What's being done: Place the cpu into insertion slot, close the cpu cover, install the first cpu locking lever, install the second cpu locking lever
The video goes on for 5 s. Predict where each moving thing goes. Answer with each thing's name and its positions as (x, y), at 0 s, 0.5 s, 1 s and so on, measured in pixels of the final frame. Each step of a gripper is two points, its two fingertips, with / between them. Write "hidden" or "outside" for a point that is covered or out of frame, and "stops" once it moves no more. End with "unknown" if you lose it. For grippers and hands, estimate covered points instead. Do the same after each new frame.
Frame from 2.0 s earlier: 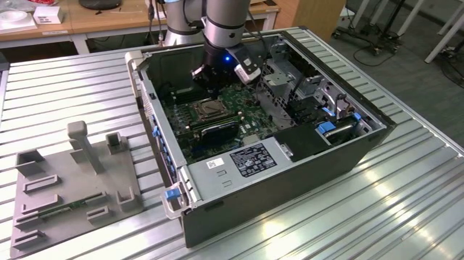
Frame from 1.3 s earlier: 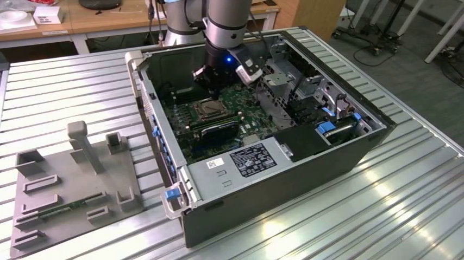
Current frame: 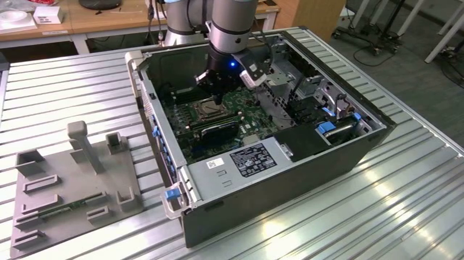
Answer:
gripper: (218, 103)/(218, 103) (219, 105)/(219, 105) (220, 106)/(220, 106) (220, 106)/(220, 106) (218, 108)/(218, 108) (218, 108)/(218, 108) (218, 108)/(218, 108) (218, 108)/(218, 108) (218, 109)/(217, 109) (215, 111)/(215, 111) (213, 112)/(213, 112)

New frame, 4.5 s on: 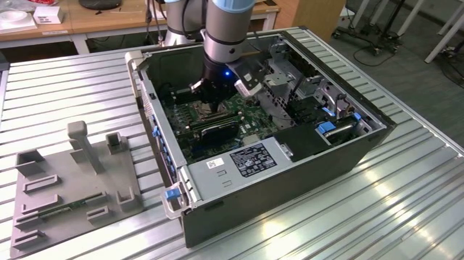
gripper: (215, 111)/(215, 111) (213, 112)/(213, 112) (211, 114)/(211, 114) (210, 116)/(210, 116) (208, 117)/(208, 117) (206, 118)/(206, 118) (205, 119)/(205, 119) (204, 119)/(204, 119) stops

